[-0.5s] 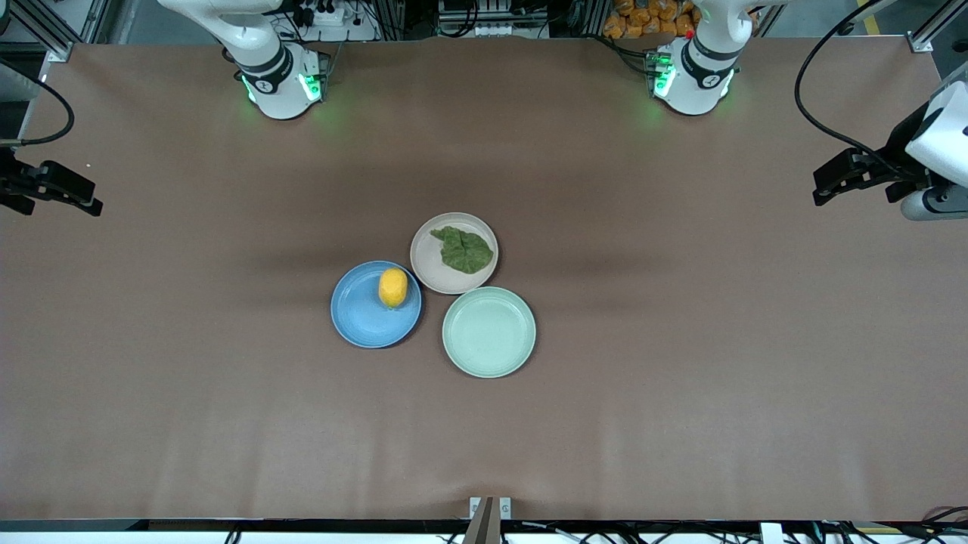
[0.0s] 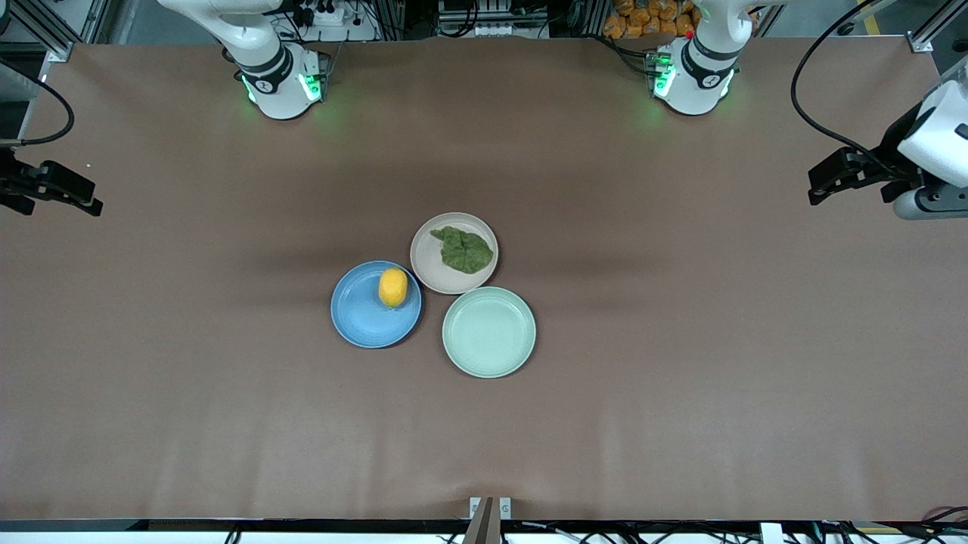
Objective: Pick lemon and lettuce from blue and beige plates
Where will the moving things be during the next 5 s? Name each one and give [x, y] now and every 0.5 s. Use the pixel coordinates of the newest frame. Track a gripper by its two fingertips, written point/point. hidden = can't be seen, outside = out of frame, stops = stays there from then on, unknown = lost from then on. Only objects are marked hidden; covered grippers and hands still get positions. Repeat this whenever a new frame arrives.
robot's left gripper: [813, 200]/[880, 197] [711, 199]/[772, 197] [559, 225]/[611, 217] [463, 255]/[501, 235] [435, 261]/[465, 238] [437, 257]/[464, 236] [437, 251]/[461, 233] [440, 250]/[461, 234] [444, 248]/[459, 236] [455, 242]/[456, 241] [476, 243]/[477, 243]
robot's right gripper: [36, 209]/[98, 210] [64, 224]/[123, 223] [144, 270]/[197, 265] [254, 304]/[300, 305] [325, 306]/[367, 313] [355, 305]/[395, 313] [360, 308]/[398, 316] [371, 300]/[410, 304] [367, 298]/[406, 299] stops

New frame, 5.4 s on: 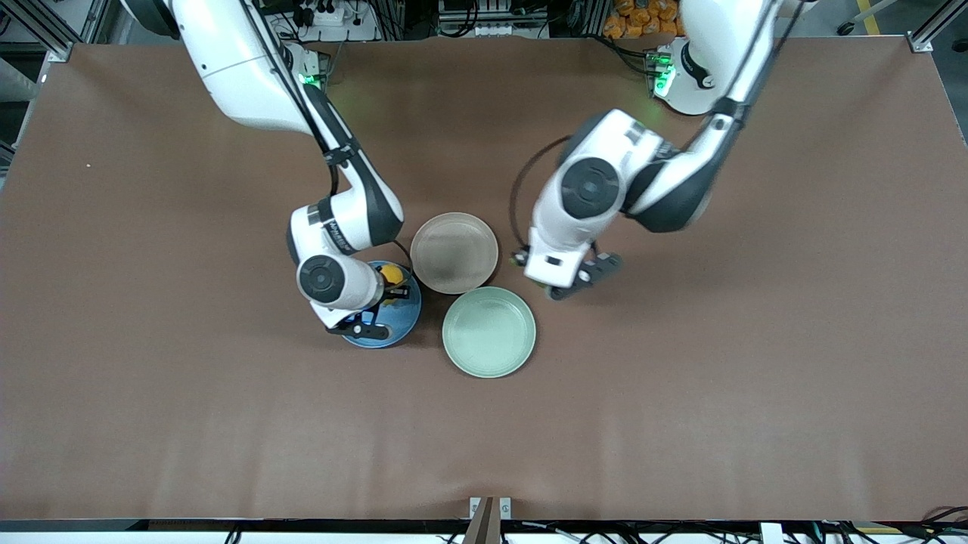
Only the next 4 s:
yellow lemon: [390, 281] [320, 292] [229, 291] [232, 284] stops
green lettuce leaf: hidden [654, 301] [700, 313] [696, 325] stops
robot's left gripper: [538, 254]/[539, 253] [656, 286]/[657, 286] [703, 300]/[704, 300] [701, 307]/[723, 308] [716, 309]/[768, 310] [760, 251]/[826, 250] [776, 222]/[843, 222] [782, 199]/[847, 199] [782, 195]/[847, 195]
robot's right gripper: [376, 290]/[401, 293] [310, 303]/[338, 303] [217, 300]/[243, 295] [213, 285]/[237, 281] [201, 292]/[239, 286] [161, 304]/[205, 294] [123, 259]/[176, 249] [69, 210]/[131, 205] [73, 212]/[134, 208]

